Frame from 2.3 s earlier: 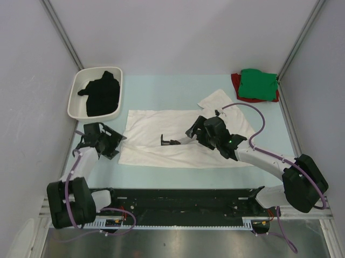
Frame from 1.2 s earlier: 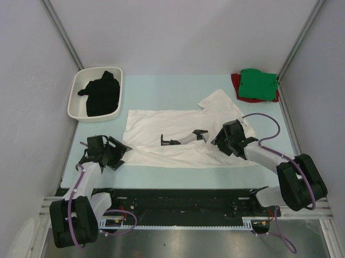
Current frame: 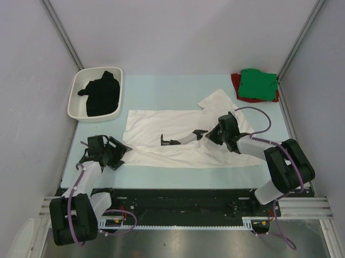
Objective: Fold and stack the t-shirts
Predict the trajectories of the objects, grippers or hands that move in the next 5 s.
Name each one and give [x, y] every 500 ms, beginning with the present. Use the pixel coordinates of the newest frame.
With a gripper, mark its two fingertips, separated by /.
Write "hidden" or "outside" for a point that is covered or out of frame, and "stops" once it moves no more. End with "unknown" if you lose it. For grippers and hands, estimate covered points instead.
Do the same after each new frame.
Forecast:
white t-shirt: [192, 137] [192, 137] [192, 137] [192, 137] [192, 137] [192, 137] [192, 139] [192, 139] [192, 140] [194, 143] [195, 145]
robot's left gripper: [124, 161]/[131, 149] [123, 162]/[130, 150] [122, 165]/[131, 153] [125, 170]/[130, 162] [126, 159]/[126, 159] [126, 164]/[126, 164] [126, 168]/[126, 168] [127, 167]/[127, 167] [127, 168]/[127, 168] [129, 172]/[129, 172] [129, 176]/[132, 171]
robot's right gripper: [207, 135]/[207, 135] [200, 118]/[213, 127] [229, 119]/[244, 129] [227, 146]/[241, 157] [225, 146]/[239, 156] [227, 153]/[241, 165] [234, 164]/[242, 172] [237, 163]/[243, 170] [242, 162]/[242, 162] [245, 171]/[245, 171] [239, 168]/[248, 181]

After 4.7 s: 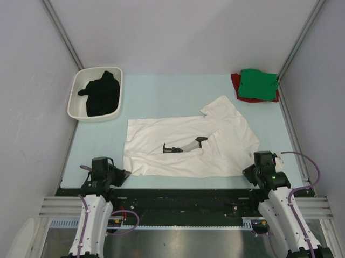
robot's left gripper: [129, 174]/[129, 174] [130, 180]/[134, 170] [129, 151]/[134, 141] [129, 124]/[136, 116] [132, 123]/[138, 115] [129, 124]/[138, 113] [126, 126]/[136, 113] [122, 123]/[133, 111] [119, 122]/[132, 114] [124, 123]/[138, 118] [123, 112]/[137, 108]
robot's right gripper: [244, 173]/[244, 173] [235, 164]/[247, 179] [218, 136]/[234, 144] [230, 109]/[246, 116] [222, 91]/[237, 96] [218, 93]/[231, 96] [220, 97]/[227, 98] [225, 98]/[225, 98] stops

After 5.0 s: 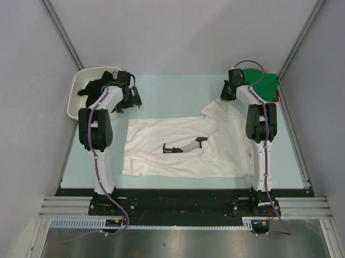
white t-shirt: [195, 145] [195, 145] [195, 145] [195, 145] [195, 145] [195, 145] [195, 146] [195, 147] [195, 151] [195, 154] [195, 157]
robot's left gripper: [123, 112]/[138, 107] [119, 114]/[132, 108] [126, 120]/[140, 116] [127, 123]/[139, 120] [131, 121]/[136, 120] [133, 120]/[133, 120] [131, 119]/[131, 119] [127, 123]/[127, 123] [126, 130]/[126, 130] [125, 133]/[125, 133] [129, 150]/[130, 149]
robot's right gripper: [223, 99]/[223, 99] [222, 99]/[222, 99] [221, 100]/[221, 100] [221, 100]/[221, 100] [221, 100]/[221, 100] [222, 103]/[222, 103] [226, 102]/[226, 102] [235, 108]/[235, 108] [249, 114]/[249, 114] [256, 129]/[256, 129] [253, 148]/[253, 148]

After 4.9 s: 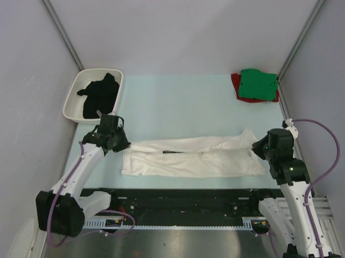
robot's left gripper: [128, 146]/[128, 146] [121, 159]/[136, 149] [132, 144]/[147, 135] [135, 147]/[150, 139] [134, 149]/[148, 140] [130, 149]/[143, 139] [126, 148]/[140, 138] [120, 136]/[134, 126] [127, 159]/[141, 150] [132, 157]/[145, 149] [134, 157]/[147, 149]
robot's right gripper: [255, 144]/[255, 144] [245, 151]/[260, 164] [243, 133]/[258, 145] [248, 130]/[256, 138] [247, 131]/[251, 135] [255, 136]/[255, 136] [257, 126]/[267, 139] [238, 108]/[253, 119] [234, 144]/[247, 156] [251, 148]/[263, 164] [249, 152]/[260, 165]

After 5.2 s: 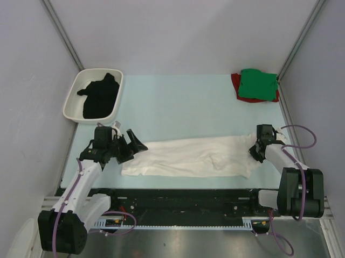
white t-shirt: [195, 157] [193, 151] [181, 138] [177, 133] [177, 133] [177, 133] [177, 133] [177, 133] [177, 133] [184, 135] [192, 135]
robot's left gripper: [134, 157]/[147, 148] [134, 157]/[147, 149] [134, 155]/[147, 146] [133, 150]/[145, 140] [133, 148]/[146, 138] [133, 149]/[145, 139] [132, 147]/[145, 138] [130, 147]/[143, 137] [129, 149]/[141, 139] [130, 151]/[142, 141] [142, 152]/[155, 144]
robot's right gripper: [254, 156]/[254, 156] [247, 135]/[247, 135] [211, 99]/[211, 99] [200, 90]/[202, 90] [212, 72]/[226, 79] [182, 124]/[197, 128] [163, 169]/[179, 172] [151, 170]/[166, 174] [161, 177]/[161, 177] [190, 173]/[190, 173] [209, 180]/[209, 180]

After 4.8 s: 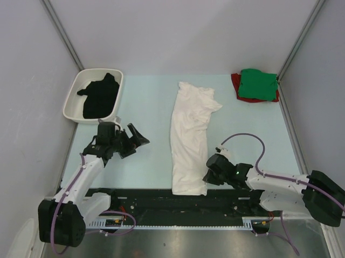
white t-shirt: [191, 135] [193, 136] [194, 136] [195, 137] [194, 136] [190, 134] [186, 131] stops
robot's left gripper: [136, 151]/[148, 141] [147, 144]/[160, 136] [162, 112]/[175, 106] [171, 105]/[182, 100] [179, 103]/[185, 99] [182, 102]/[182, 102] [164, 96]/[164, 96] [156, 104]/[167, 95] [158, 144]/[172, 139] [155, 164]/[170, 161] [163, 173]/[179, 171]
robot's right gripper: [205, 179]/[205, 179] [202, 169]/[220, 173] [214, 122]/[229, 131] [209, 127]/[224, 134] [205, 132]/[220, 139] [208, 131]/[223, 137] [208, 132]/[223, 139] [208, 133]/[223, 140] [205, 146]/[221, 150] [210, 154]/[227, 158] [209, 159]/[226, 163]

